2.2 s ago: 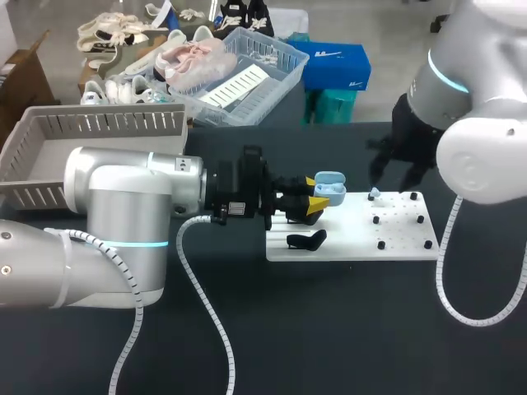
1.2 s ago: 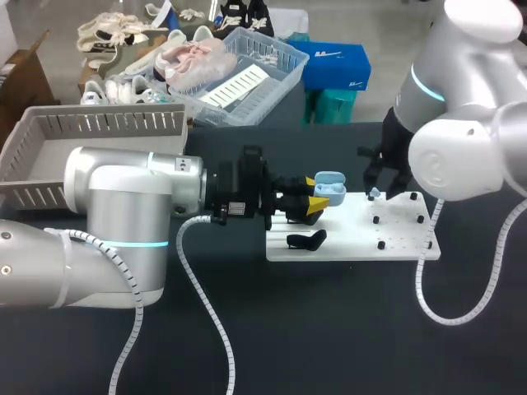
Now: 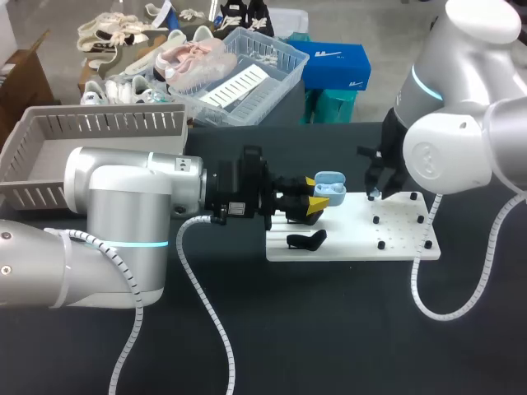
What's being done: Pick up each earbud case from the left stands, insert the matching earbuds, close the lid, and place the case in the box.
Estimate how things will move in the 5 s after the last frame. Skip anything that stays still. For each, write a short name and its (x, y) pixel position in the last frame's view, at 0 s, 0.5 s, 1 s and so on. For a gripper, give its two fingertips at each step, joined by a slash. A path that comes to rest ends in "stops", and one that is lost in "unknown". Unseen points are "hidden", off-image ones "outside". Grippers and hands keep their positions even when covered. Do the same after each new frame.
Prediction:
light blue earbud: (375, 193) (375, 193) (375, 193) (378, 189) (394, 168) (374, 162) (358, 162) (344, 163) (331, 164) (330, 168) (333, 173)
robot's right gripper: (371, 193)/(383, 196) (369, 193)/(382, 196) (373, 195)/(380, 197) (373, 191)/(380, 193) (392, 169)/(399, 172) (370, 156)/(379, 158) (341, 170)/(351, 171) (327, 172)/(336, 172) (326, 169)/(334, 169) (327, 174)/(334, 172) (328, 175)/(336, 173)

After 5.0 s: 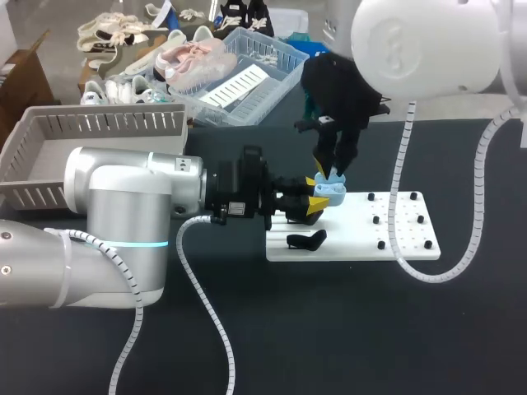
light blue earbud: (333, 173) (330, 173) (333, 178) (331, 179) (328, 184) (326, 183) (327, 184) stops
robot's right gripper: (328, 175)/(336, 173) (324, 177)/(331, 174) (327, 181)/(335, 179) (326, 181)/(333, 179) (324, 187)/(332, 185) (323, 185)/(330, 183) (324, 186)/(332, 185) (324, 188)/(335, 187) (318, 188)/(337, 185) (314, 185)/(346, 179) (338, 187)/(373, 182)

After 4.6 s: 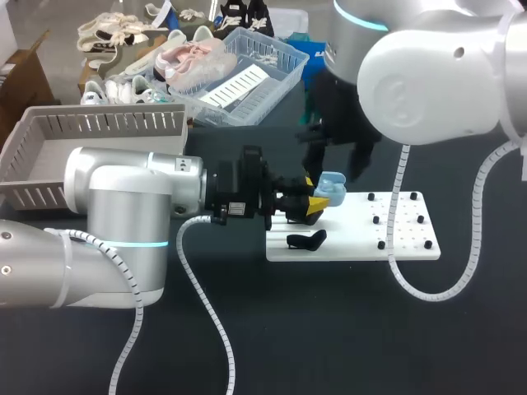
light blue earbud case: (330, 189) (330, 189) (330, 189) (329, 189) (329, 189) (329, 189) (329, 189) (330, 191) (322, 184) (307, 175) (250, 167)
robot's left gripper: (325, 191)/(327, 202) (325, 191)/(327, 202) (325, 191)/(327, 202) (325, 191)/(327, 202) (325, 191)/(327, 202) (325, 191)/(327, 202) (325, 191)/(327, 202) (325, 191)/(327, 202) (325, 191)/(327, 202) (306, 173)/(308, 184) (246, 166)/(250, 176)
robot's right gripper: (318, 184)/(351, 179) (341, 188)/(378, 184) (338, 193)/(378, 189) (330, 192)/(373, 188) (332, 174)/(383, 174) (341, 161)/(391, 165) (336, 170)/(384, 173) (339, 175)/(388, 178) (342, 170)/(391, 173) (364, 176)/(409, 177) (375, 180)/(416, 179)

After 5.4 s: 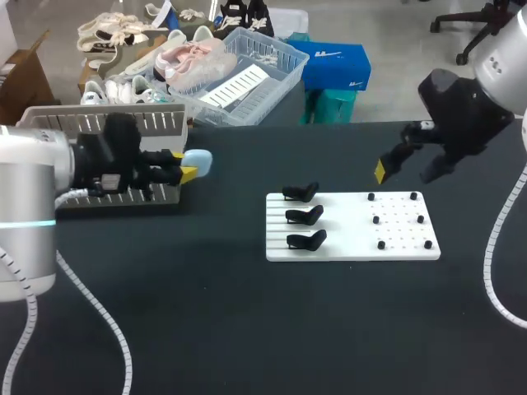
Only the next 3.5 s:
light blue earbud case: (196, 163) (175, 157) (154, 151) (156, 163) hidden hidden hidden hidden
robot's left gripper: (191, 164)/(197, 172) (144, 151)/(151, 158) (128, 147)/(137, 153) (143, 142)/(162, 156) (166, 138)/(190, 163) (210, 146)/(226, 174) (235, 157)/(248, 186) (236, 154)/(248, 183)

